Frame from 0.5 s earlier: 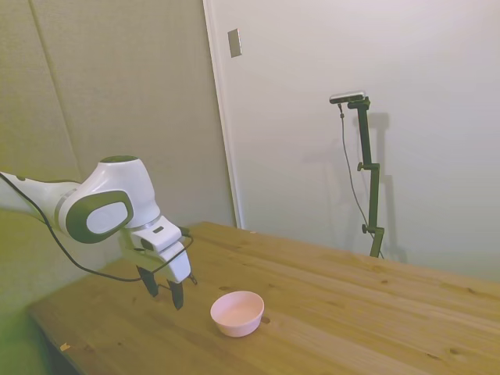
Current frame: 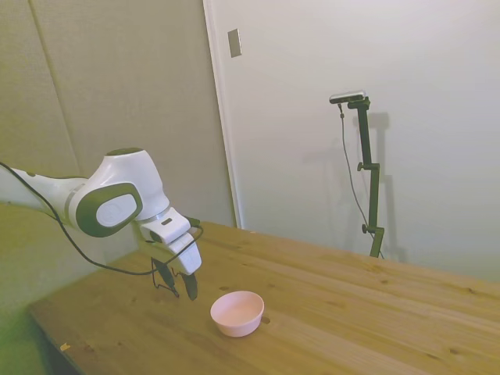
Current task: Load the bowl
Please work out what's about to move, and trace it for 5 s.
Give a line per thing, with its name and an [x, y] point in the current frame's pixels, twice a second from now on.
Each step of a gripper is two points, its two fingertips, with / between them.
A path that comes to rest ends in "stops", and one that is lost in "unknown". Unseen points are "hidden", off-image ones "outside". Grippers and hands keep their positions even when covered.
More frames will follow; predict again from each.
pink bowl: [237, 314] [237, 314] [237, 314] [237, 314] [236, 313] [228, 305] [212, 288] [197, 271] [185, 260] [176, 257] [170, 255]
robot gripper: [172, 288]/[193, 300] [189, 294]/[209, 306] [207, 300]/[224, 312] [217, 304]/[231, 315] [219, 306]/[227, 313] [214, 300]/[218, 302] [198, 280]/[201, 282] [181, 261]/[184, 263] [168, 247]/[171, 249] [160, 243]/[163, 245] [155, 240]/[157, 243]

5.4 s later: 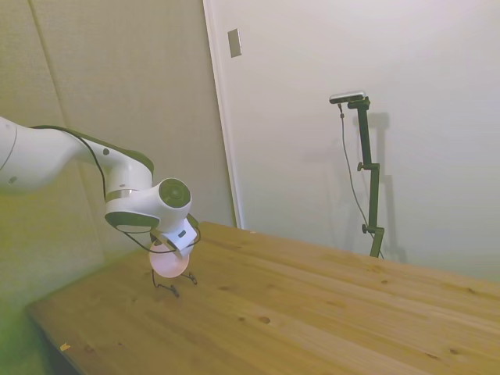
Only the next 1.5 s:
robot gripper: [154, 243]/[156, 245] [156, 248]/[159, 251] [156, 247]/[163, 252] [156, 245]/[167, 254]

